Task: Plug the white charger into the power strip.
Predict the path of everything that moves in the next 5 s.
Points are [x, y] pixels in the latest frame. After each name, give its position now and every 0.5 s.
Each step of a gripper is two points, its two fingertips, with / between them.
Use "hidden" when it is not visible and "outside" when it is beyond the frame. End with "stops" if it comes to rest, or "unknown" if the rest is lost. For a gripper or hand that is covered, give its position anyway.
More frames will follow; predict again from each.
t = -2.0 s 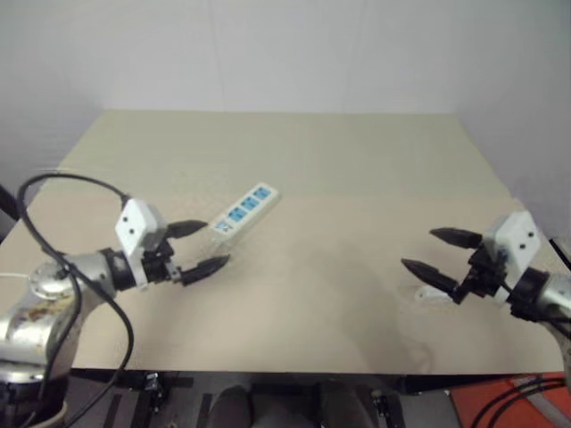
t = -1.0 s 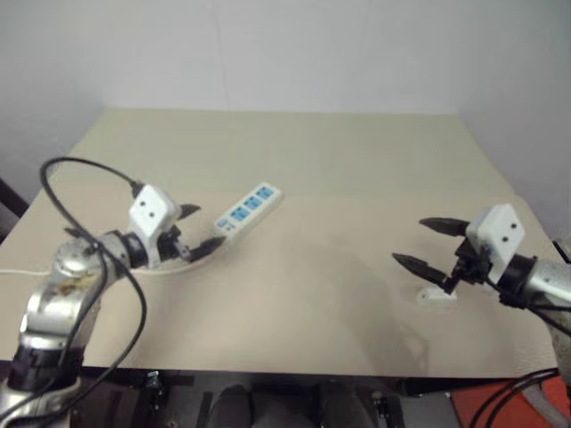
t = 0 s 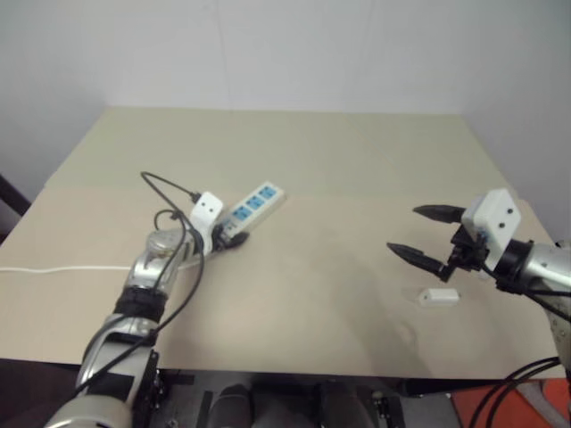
white power strip with blue sockets: [250, 211] [273, 235] [297, 259] [314, 278] [315, 280] [315, 282] [316, 283] [319, 279] stops
left gripper: [225, 215]/[249, 234] [252, 230]/[267, 255] [280, 245]/[286, 276] [300, 252]/[300, 289] [296, 257]/[297, 293] [292, 262]/[294, 298] [290, 264]/[294, 300] [293, 262]/[297, 297] stops
right gripper: [412, 210]/[386, 243] [418, 210]/[391, 243] [424, 210]/[395, 243] [429, 210]/[401, 244] [431, 210]/[402, 244] [432, 209]/[403, 243] [438, 214]/[412, 249] [453, 239]/[439, 276] [441, 256]/[433, 292] [429, 273]/[426, 309] [418, 278]/[417, 305]

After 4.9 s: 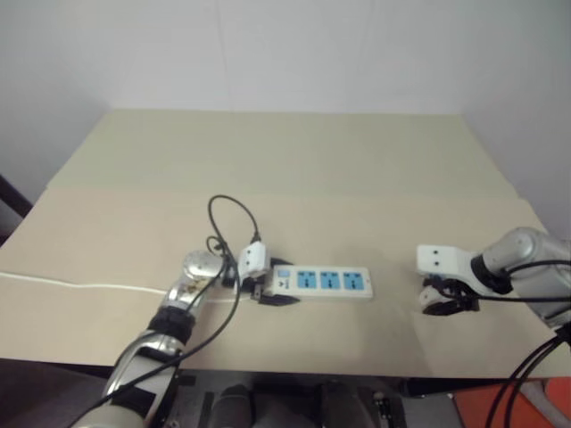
white charger: [440, 298] [416, 267] [350, 226] [307, 241] [299, 253] [296, 257] [293, 261] [292, 261] [292, 261] [308, 267] [302, 267]
right gripper: [422, 284]/[421, 312] [403, 258]/[400, 276] [340, 212]/[333, 225] [299, 227]/[292, 240] [291, 240]/[285, 253] [288, 243]/[282, 257] [285, 248]/[279, 262] [284, 248]/[278, 262] [284, 248]/[277, 262] [301, 253]/[294, 269] [295, 253]/[288, 270]

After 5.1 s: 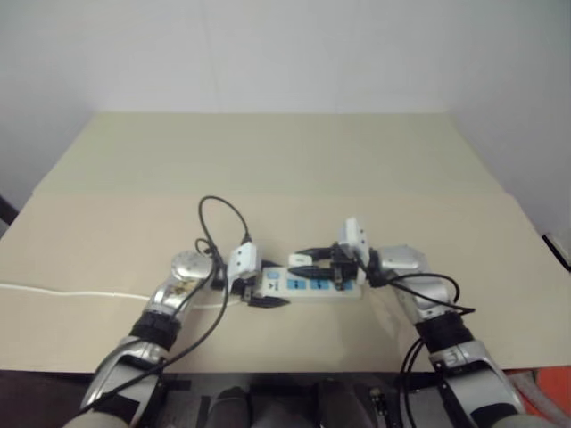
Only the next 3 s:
left gripper: [285, 267]/[291, 302] [284, 267]/[289, 302] [283, 267]/[289, 303] [283, 267]/[288, 303] [284, 267]/[289, 303] [278, 260]/[282, 299] [232, 239]/[234, 282]
right gripper: [294, 253]/[287, 270] [289, 256]/[284, 273] [289, 256]/[283, 273] [288, 257]/[283, 277] [297, 253]/[294, 286] [354, 240]/[349, 275] [396, 235]/[386, 268]

